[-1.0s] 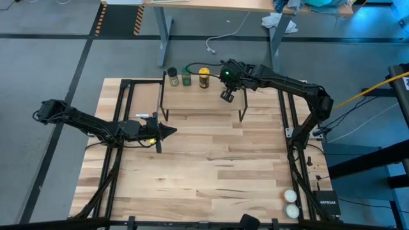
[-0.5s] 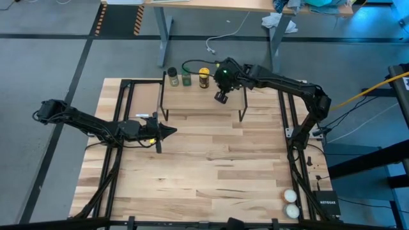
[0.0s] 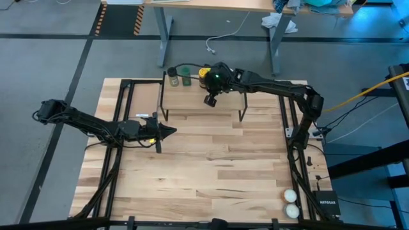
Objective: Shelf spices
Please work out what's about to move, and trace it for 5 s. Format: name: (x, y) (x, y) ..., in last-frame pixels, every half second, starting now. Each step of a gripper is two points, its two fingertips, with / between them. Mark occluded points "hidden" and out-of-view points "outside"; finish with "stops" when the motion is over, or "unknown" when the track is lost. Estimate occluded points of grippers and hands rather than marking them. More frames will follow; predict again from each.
robot's left gripper: (177, 130)/(177, 130) (177, 130)/(177, 130) (177, 130)/(177, 130) (177, 130)/(177, 130) (177, 130)/(177, 130) (177, 130)/(177, 130) (177, 132)/(177, 132) (176, 131)/(176, 131) (176, 125)/(176, 125) (178, 120)/(178, 120) (175, 115)/(175, 115)
robot's right gripper: (205, 87)/(205, 87) (197, 92)/(197, 92) (199, 87)/(199, 87) (203, 85)/(203, 85) (205, 84)/(205, 84) (201, 90)/(201, 90) (184, 108)/(184, 108) (253, 98)/(253, 98) (274, 119)/(274, 119) (258, 129)/(258, 129) (250, 121)/(250, 121)

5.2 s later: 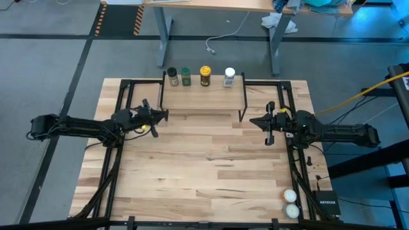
robot's left gripper: (170, 112)/(170, 112) (167, 116)/(167, 116) (163, 115)/(163, 115) (158, 116)/(158, 116) (158, 118)/(158, 118) (159, 119)/(159, 119) (159, 121)/(159, 121) stops
robot's right gripper: (250, 121)/(250, 121) (260, 118)/(260, 118) (258, 120)/(258, 120) (258, 120)/(258, 120) (255, 122)/(255, 122) (253, 127)/(253, 127) (253, 126)/(253, 126) (253, 123)/(253, 123) stops

